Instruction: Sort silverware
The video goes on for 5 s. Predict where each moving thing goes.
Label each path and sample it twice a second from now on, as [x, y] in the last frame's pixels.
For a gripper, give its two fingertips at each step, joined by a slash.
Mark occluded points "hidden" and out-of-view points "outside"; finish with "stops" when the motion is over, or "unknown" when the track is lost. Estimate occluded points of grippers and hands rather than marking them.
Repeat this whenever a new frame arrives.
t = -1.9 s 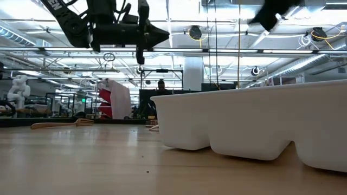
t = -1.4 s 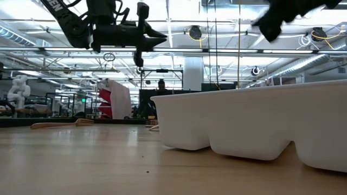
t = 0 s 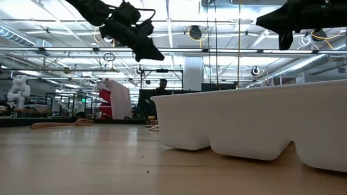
robot's left gripper: [164, 59]/[164, 58] [167, 55]/[168, 53] [167, 55]/[168, 54] [172, 52]/[172, 50] [179, 55]/[179, 53] [171, 70]/[171, 70] [166, 77]/[165, 76] [152, 108]/[150, 108] [152, 111]/[150, 111] [155, 120]/[153, 120] [148, 125]/[148, 125]
robot's right gripper: [255, 21]/[255, 23] [255, 20]/[255, 25] [255, 20]/[255, 24] outside [281, 6]/[277, 11] [273, 18]/[270, 23] [270, 22]/[268, 27] [269, 24]/[267, 29] [269, 25]/[267, 30] [266, 31]/[265, 35] [266, 32]/[265, 37]

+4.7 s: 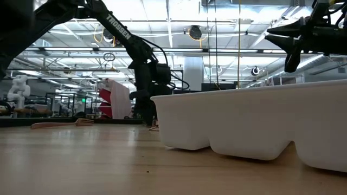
copper-colored fork: [158, 124] [159, 121] [182, 70] [214, 11] [216, 6] [217, 3] hidden hidden hidden [264, 1] [269, 1]
robot's left gripper: [150, 124]/[149, 124] [149, 120]/[149, 120] [175, 75]/[175, 75] [203, 25]/[203, 25] [208, 17]/[208, 17] [213, 7]/[213, 7] outside outside outside outside [264, 3]/[264, 3]
robot's right gripper: [266, 32]/[265, 36] [266, 32]/[265, 36] [266, 35]/[265, 39] [261, 53]/[261, 58] [261, 56]/[261, 61] [261, 57]/[261, 62] [262, 45]/[261, 50] [269, 21]/[267, 26] [263, 27]/[260, 39] [257, 19]/[253, 33] outside/[249, 16]

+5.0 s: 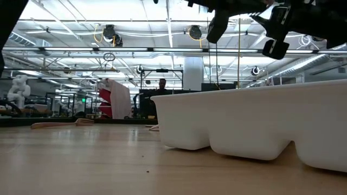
robot's left gripper: [264, 3]/[264, 3] [262, 5]/[262, 5] [261, 4]/[261, 4] [260, 5]/[260, 5] [263, 4]/[263, 4] [260, 9]/[260, 9] [260, 11]/[260, 11] stops
robot's right gripper: outside/[249, 16] outside/[249, 16] [250, 6]/[244, 21] [247, 18]/[243, 33] [247, 17]/[244, 32] [245, 21]/[242, 36] [239, 27]/[237, 40] [246, 10]/[242, 25] [248, 8]/[244, 23] [247, 16]/[245, 23] [244, 18]/[244, 18]

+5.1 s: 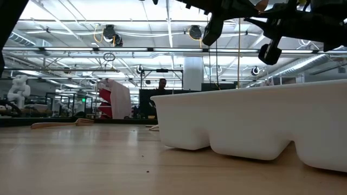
copper-colored fork: [265, 2] [264, 4] [263, 6] [262, 15] [263, 26] [272, 43] [293, 46] [314, 58] [325, 65] [335, 42] [337, 40]
white cutlery tray: [260, 125] [260, 125] [260, 125] [260, 125] [260, 125] [260, 125] [260, 125] [259, 124] [252, 124] stops
robot's left gripper: [258, 11]/[258, 12] [256, 15]/[256, 16] [254, 19]/[254, 20] [258, 13]/[257, 20] [253, 20]/[253, 27] [223, 43]/[224, 50] [218, 43]/[221, 48] [218, 38]/[221, 43] [215, 39]/[219, 44] [215, 34]/[218, 38] [211, 26]/[215, 30]
robot's right gripper: [245, 15]/[245, 15] [242, 22]/[242, 22] [241, 23]/[241, 23] [242, 19]/[242, 20] [238, 50]/[238, 50] [246, 62]/[246, 62] [281, 52]/[281, 52] [286, 67]/[286, 67] [303, 57]/[303, 57] [300, 16]/[300, 16] [308, 24]/[308, 24]

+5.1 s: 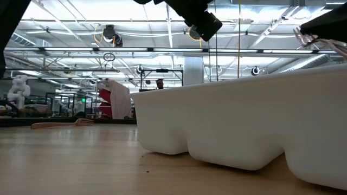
copper-colored fork: [335, 46] [328, 70] [314, 77] [312, 77] hidden hidden hidden hidden hidden hidden hidden
white cutlery tray: [250, 124] [250, 124] [250, 124] [250, 124] [237, 121] stops
robot's left gripper: [211, 26]/[215, 30] [211, 27]/[215, 31] [212, 27]/[215, 31] [211, 28]/[215, 33] [211, 28]/[215, 33] [212, 24]/[216, 28] outside outside [91, 35]/[97, 32] [88, 89]/[95, 88] [80, 108]/[87, 109]
robot's right gripper: [304, 29]/[304, 29] [295, 52]/[295, 52] [285, 61]/[285, 61] [282, 60]/[282, 60] outside/[345, 110] outside outside outside outside [284, 41]/[284, 41] [279, 59]/[279, 59]

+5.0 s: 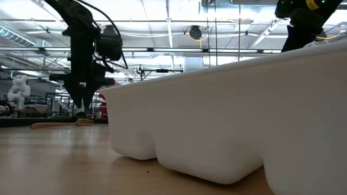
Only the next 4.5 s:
copper-colored fork: [63, 124] [64, 124] [90, 109] [141, 65] [179, 29] [247, 29] [299, 37] [322, 39] [326, 46] hidden
robot's left gripper: [80, 108]/[87, 109] [79, 122]/[85, 125] [103, 122]/[103, 122] [165, 51]/[165, 51] [197, 34]/[197, 34] [271, 14]/[271, 14] [317, 39]/[318, 39] [327, 45]/[328, 45] [341, 47]/[342, 46] [345, 60]/[346, 58]
robot's right gripper: [279, 59]/[279, 59] [278, 59]/[279, 59] [277, 58]/[278, 59] [276, 56]/[278, 57] [281, 68]/[283, 69] [277, 63]/[280, 64] [280, 58]/[282, 60] stops

